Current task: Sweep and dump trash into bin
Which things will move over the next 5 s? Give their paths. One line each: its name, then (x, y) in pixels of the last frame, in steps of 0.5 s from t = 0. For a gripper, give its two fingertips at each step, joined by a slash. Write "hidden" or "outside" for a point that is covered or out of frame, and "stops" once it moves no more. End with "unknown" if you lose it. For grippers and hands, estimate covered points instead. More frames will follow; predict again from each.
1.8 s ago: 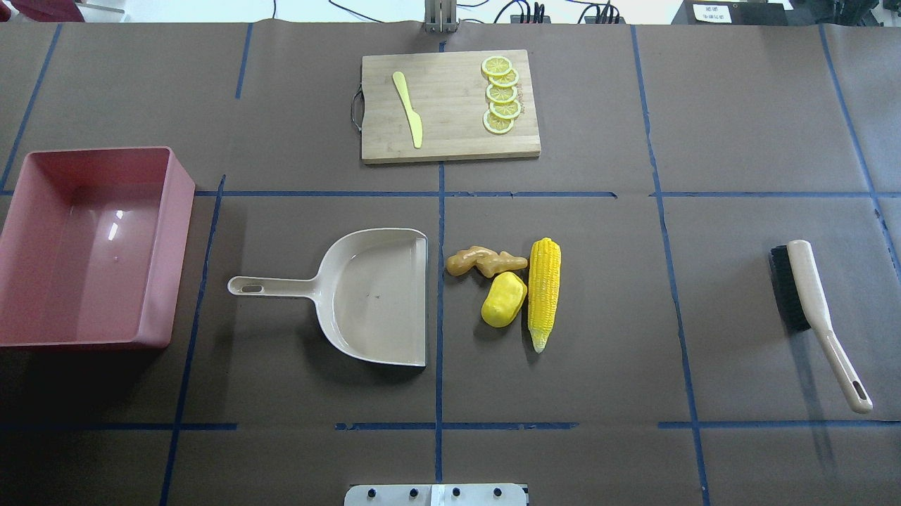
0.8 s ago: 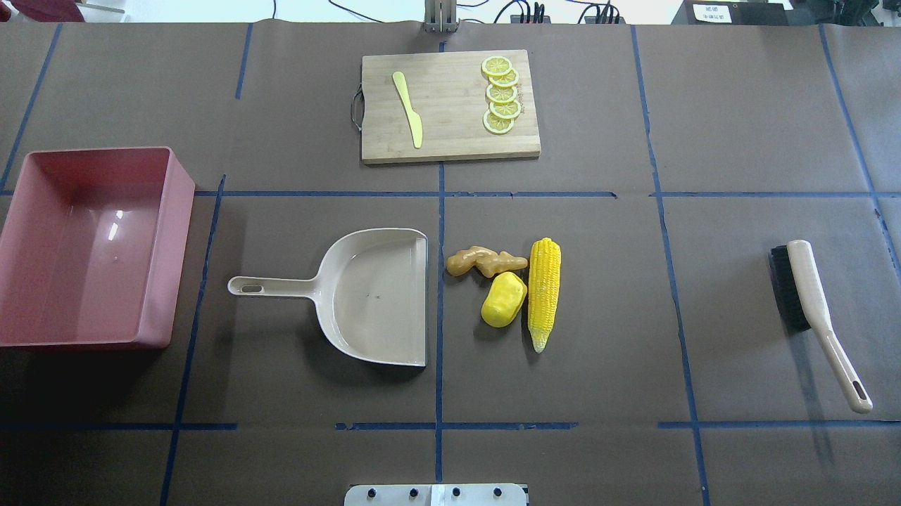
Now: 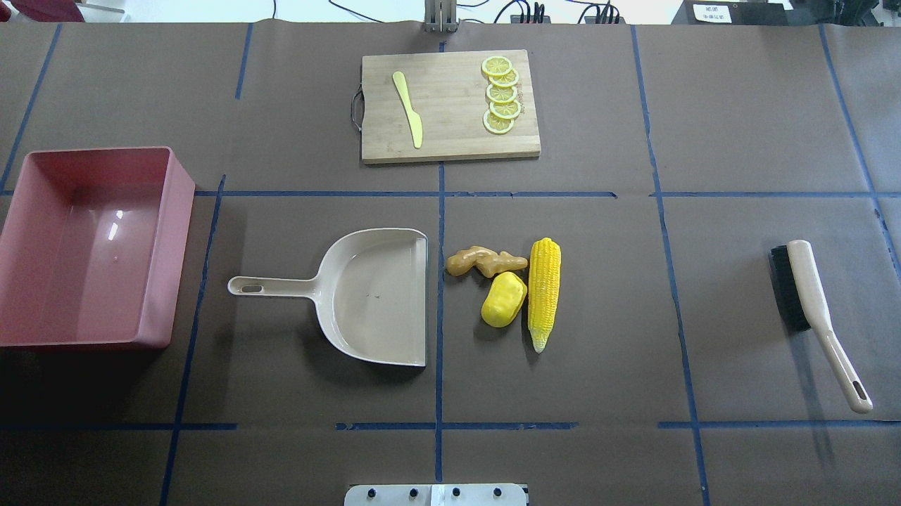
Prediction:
robot's left gripper: outside outside outside outside/(20, 187) (13, 146)/(49, 186) (121, 193)/(153, 239) (207, 233)/(226, 288) (237, 248)/(244, 305) (249, 252)/(255, 309) stops
robot's right gripper: outside outside outside outside outside outside outside outside (894, 237)/outside (863, 300)/outside (826, 332)/(885, 336)

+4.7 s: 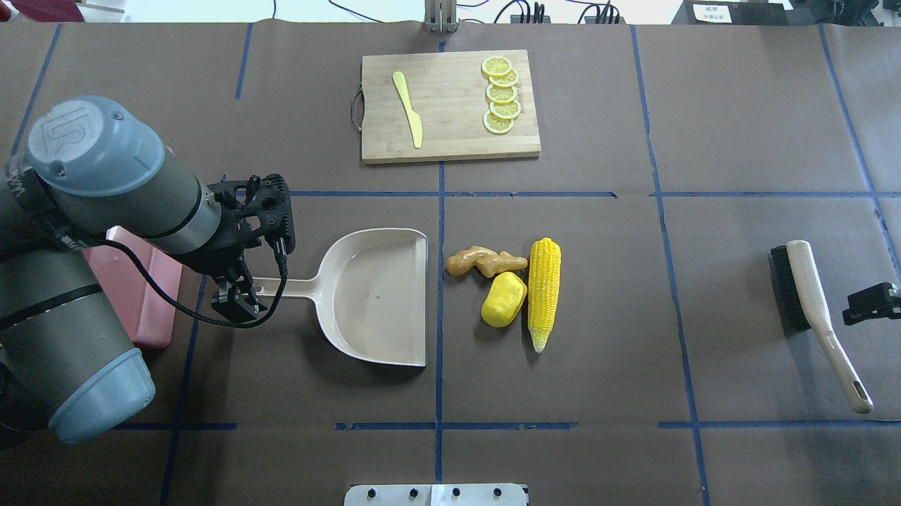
beige hand brush with black bristles: (814, 312) (814, 312) (814, 312) (814, 311) (814, 305) (814, 300) (791, 283) (767, 267) (747, 253) stops
robot's left gripper: (255, 250)/(260, 307) (255, 249)/(260, 307) (257, 247)/(263, 305) (258, 247)/(263, 305) (259, 247)/(264, 304) (261, 248)/(265, 305) (278, 270)/(279, 327) (287, 266)/(282, 321) (279, 258)/(274, 311) (278, 264)/(273, 316) (281, 271)/(276, 321)
robot's right gripper: (845, 320)/outside (812, 338)/(870, 341) (800, 356)/(856, 357) (804, 359)/(849, 359) (816, 361)/(832, 361) (810, 351)/(825, 351) (783, 331)/(799, 332) (757, 315)/(773, 316) (740, 305)/(755, 306) stops

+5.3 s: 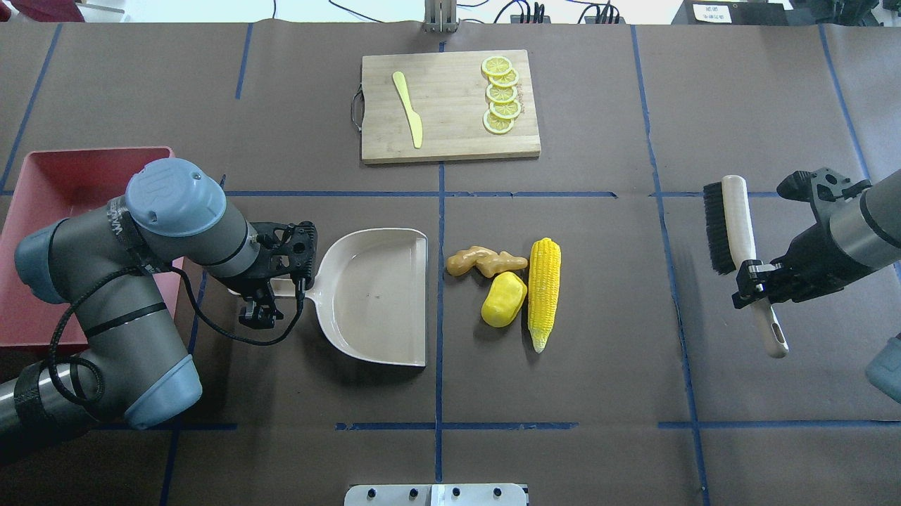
beige dustpan: (360, 295) (360, 294) (359, 292) (355, 283) (363, 276) (367, 277) (371, 281) stops
beige hand brush with black bristles: (741, 252) (737, 255) (730, 262) (707, 287) (681, 292) (646, 304) (607, 309) (583, 305) (584, 311) (564, 317) (537, 312)
yellow corn cob: (543, 292) (543, 292) (543, 292) (543, 292) (543, 292) (543, 292) (543, 292) (545, 292) (545, 292) (531, 292) (506, 291)
brown ginger root: (486, 261) (486, 261) (486, 261) (486, 261) (486, 261) (486, 261) (486, 261) (481, 263) (481, 263) (470, 261) (446, 259)
yellow potato: (504, 299) (504, 299) (504, 299) (504, 299) (504, 299) (504, 299) (504, 299) (504, 299) (504, 299) (497, 302) (477, 305)
robot's left gripper: (281, 274)/(276, 320) (276, 291)/(275, 309) (277, 289)/(275, 307) (272, 281)/(270, 299) (278, 270)/(278, 288) (282, 273)/(281, 291) (286, 276)/(285, 294) stops
robot's right gripper: (733, 304)/(749, 305) (734, 304)/(749, 305) (727, 311)/(742, 312) (707, 338)/(722, 338) (683, 343)/(698, 342) (647, 354)/(663, 352) (608, 360)/(624, 358) (585, 354)/(601, 353) (589, 360)/(604, 358) (568, 370)/(583, 368) (538, 364)/(553, 362)

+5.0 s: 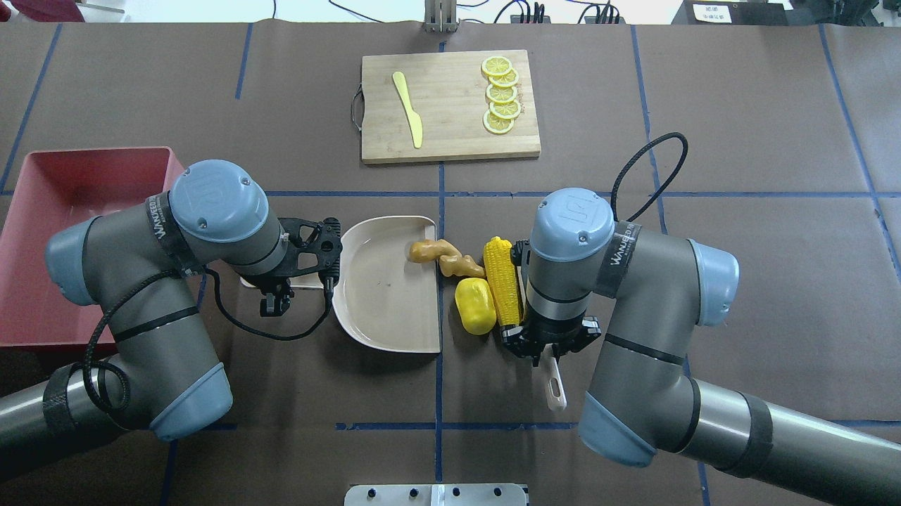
beige dustpan: (373, 282) (373, 282) (373, 282) (373, 282) (374, 284) (375, 285) (377, 285) (376, 290) (380, 295) (386, 300) (392, 293)
beige hand brush with black bristles: (535, 312) (501, 308) (468, 309) (441, 312) (436, 310) (439, 304) (446, 297) (451, 288) (483, 259) (517, 229) (525, 222)
yellow corn cob: (504, 291) (474, 292) (441, 296) (413, 300) (408, 301) (411, 301) (416, 301) (419, 306) (422, 310) (428, 316) (436, 310)
brown ginger root: (445, 259) (436, 252) (405, 263) (376, 275) (372, 280) (373, 282) (377, 282) (380, 288) (381, 293) (386, 298) (394, 294)
yellow potato: (476, 305) (444, 313) (416, 321) (387, 326) (380, 325) (380, 325) (382, 325) (383, 330) (384, 336) (390, 341) (398, 336)
robot's left gripper: (288, 278)/(287, 296) (289, 278)/(288, 296) (289, 277)/(288, 296) (289, 277)/(288, 296) (291, 278)/(290, 297) (295, 278)/(294, 297) (297, 278)/(296, 296) (299, 282)/(298, 300) (301, 291)/(299, 309) (306, 297)/(304, 315) (312, 295)/(311, 313)
robot's right gripper: (536, 363)/(551, 361) (501, 358)/(517, 357) (469, 360)/(485, 357) (445, 363)/(461, 360) (435, 361)/(451, 358) (437, 356)/(454, 354) (445, 349)/(461, 347) (448, 345)/(465, 343) (479, 314)/(496, 313) (510, 287)/(528, 287) (518, 280)/(535, 281)

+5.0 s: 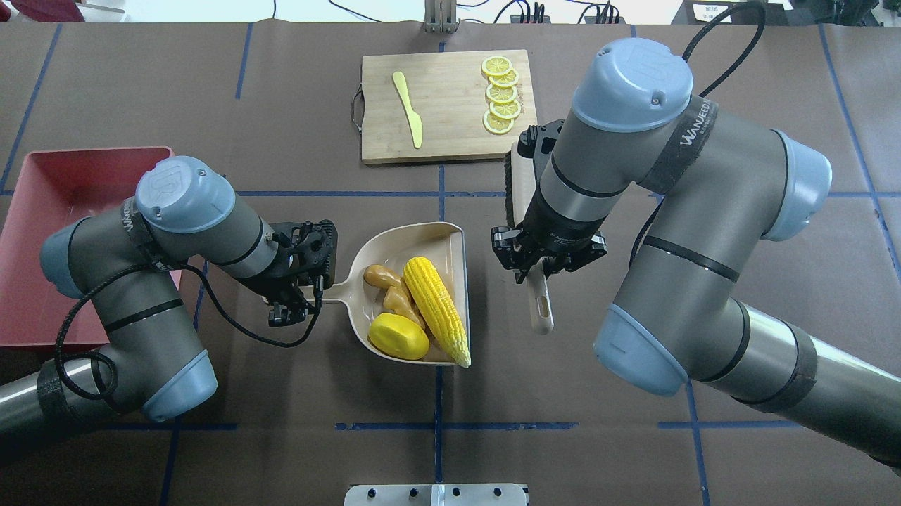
beige dustpan: (393, 292) (373, 288) (345, 293) (305, 294) (231, 279) (131, 255) (50, 238) (17, 212) (11, 213) (6, 215) (4, 216)
beige hand brush with black bristles: (525, 222) (528, 220) (531, 218) (536, 216) (545, 214) (549, 214) (562, 206) (589, 194) (653, 187) (718, 181) (769, 179)
yellow corn cob: (436, 309) (418, 305) (393, 309) (356, 311) (286, 296) (186, 272) (101, 255) (43, 228) (15, 243) (3, 257) (12, 257)
brown ginger root: (394, 294) (373, 289) (345, 293) (306, 294) (235, 282) (140, 262) (55, 246) (4, 239) hidden hidden hidden
yellow potato: (398, 336) (378, 334) (350, 342) (310, 347) (233, 336) (129, 315) (45, 301) (6, 280) hidden hidden hidden
robot's left gripper: (312, 294)/(311, 312) (303, 278)/(303, 296) (262, 289)/(261, 310) (207, 303)/(205, 325) (135, 286)/(133, 310) (30, 271)/(23, 295) outside outside outside outside outside
robot's right gripper: (518, 280)/(536, 280) (523, 278)/(540, 278) (525, 276)/(543, 277) (528, 275)/(546, 276) (540, 274)/(557, 274) (541, 272)/(559, 273) (554, 266)/(572, 267) (581, 256)/(600, 256) (638, 246)/(657, 245) (720, 244)/(739, 243) (769, 241)/(787, 240)

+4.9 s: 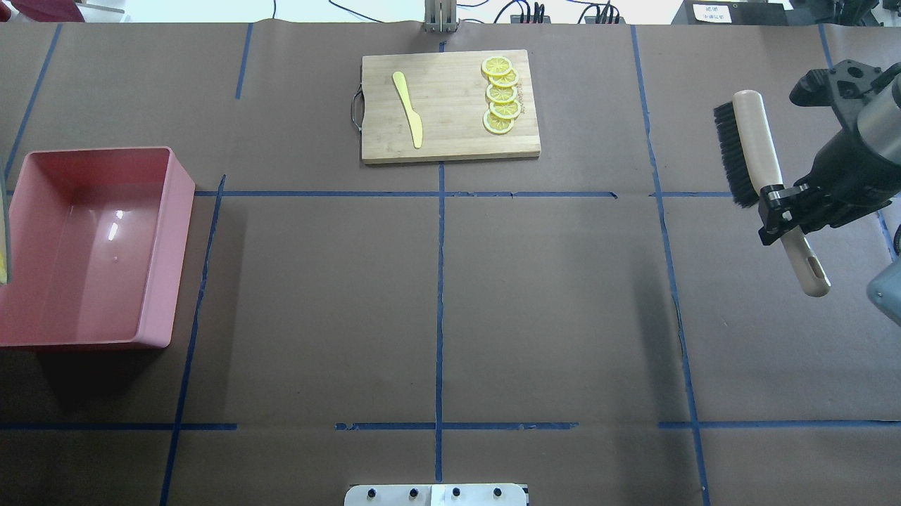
beige dustpan: (3, 219) (6, 202) (7, 192) (4, 194) hidden hidden hidden (1, 176) (12, 198) (23, 219) (37, 217)
beige hand brush with black bristles: (763, 179) (789, 181) (811, 187) (826, 202) (838, 215) (844, 222) (864, 245) (845, 253) (809, 270) (791, 287) (794, 295)
yellow corn cob: (1, 264) (51, 232) (112, 217) (155, 226) stops
brown ginger root: hidden hidden (45, 242) (114, 262) (123, 264) (135, 260) stops
yellow potato: hidden hidden hidden (1, 253) hidden (108, 307) stops
robot's right gripper: (761, 241)/(780, 240) (796, 244)/(815, 242) (809, 248)/(828, 246) (830, 266)/(849, 264) (841, 275)/(860, 274) (848, 280)/(867, 279) (869, 300)/(888, 299) (853, 307)/(870, 306) (798, 322)/(814, 323) (788, 337)/(803, 337) (792, 345)/(807, 346)

